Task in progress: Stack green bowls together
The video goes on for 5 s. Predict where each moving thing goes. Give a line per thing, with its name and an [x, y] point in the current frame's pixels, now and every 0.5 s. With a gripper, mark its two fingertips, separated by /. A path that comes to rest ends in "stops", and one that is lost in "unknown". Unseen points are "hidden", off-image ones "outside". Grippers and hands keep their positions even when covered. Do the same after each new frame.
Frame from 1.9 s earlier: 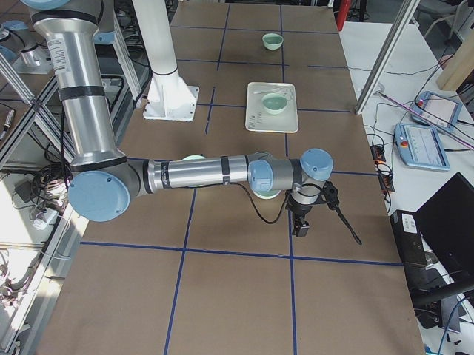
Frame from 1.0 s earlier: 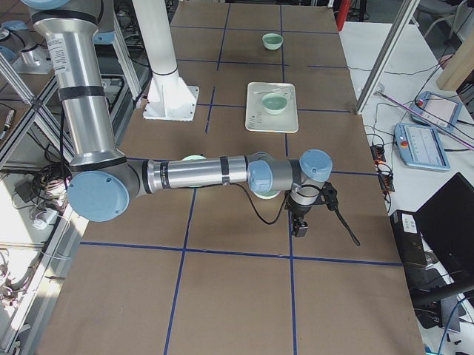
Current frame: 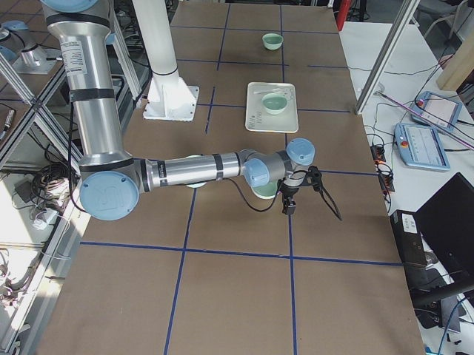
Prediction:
light green bowl: [266, 186] [266, 186] [266, 186] [268, 181] [271, 174] [276, 156] [281, 140] [284, 128] [286, 118] [282, 110] [279, 101]
light green bowl: [273, 41] [273, 41] [273, 41] [273, 41] [273, 41] [273, 41] [273, 41] [272, 42] [271, 43] [277, 41] [284, 40]
right gripper: [289, 214]/[287, 210] [277, 213]/[277, 205] [272, 210]/[272, 201] [272, 201]/[271, 195] [272, 191]/[272, 186] [275, 173]/[275, 169] [280, 156]/[280, 151] [281, 143]/[282, 139] [282, 132]/[283, 129] [277, 122]/[278, 118] [271, 111]/[273, 108]
left gripper: outside outside outside outside [276, 10]/[276, 7] [277, 20]/[277, 15] [274, 33]/[275, 28] [273, 38]/[273, 34] [272, 39]/[273, 36] [278, 38]/[279, 35] [284, 36]/[284, 33]

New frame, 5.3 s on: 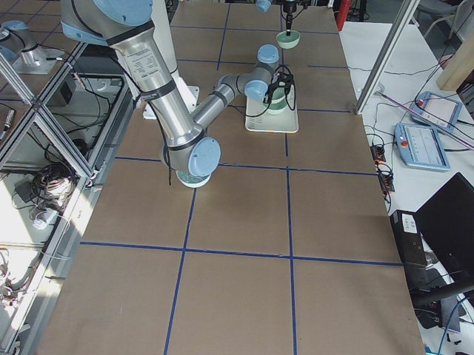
light green bowl: [288, 39] [288, 39] [287, 38] [287, 37] [286, 42] [283, 53] [281, 64] [279, 74] [277, 81] [276, 88] [275, 94]
right gripper: [268, 104]/[270, 102] [268, 105]/[270, 103] [268, 106]/[270, 103] [269, 107]/[272, 104] [271, 111]/[274, 107] [276, 119]/[278, 114] [280, 126]/[282, 121] [283, 134]/[284, 128] [283, 143]/[284, 136] [284, 151]/[284, 145] [284, 156]/[284, 149]
left gripper: [288, 35]/[288, 33] [288, 35]/[288, 32] [287, 34]/[287, 31] [287, 34]/[287, 31] [286, 38]/[286, 35] [283, 49]/[283, 46] [280, 61]/[280, 58] [278, 70]/[278, 67] [276, 77]/[276, 74] [274, 84]/[274, 81] [276, 87]/[276, 83]

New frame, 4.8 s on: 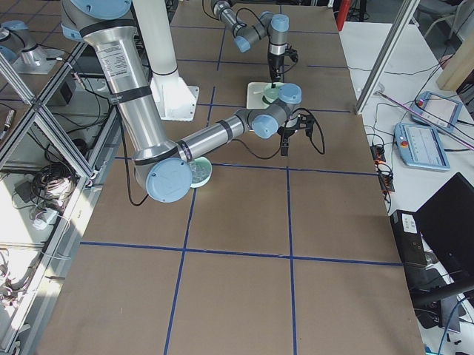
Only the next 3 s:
right gripper: [284, 156]/[284, 149] [284, 156]/[284, 149] [288, 168]/[288, 162] [295, 188]/[295, 182] [302, 208]/[301, 203] [300, 215]/[299, 209] [298, 220]/[297, 214]

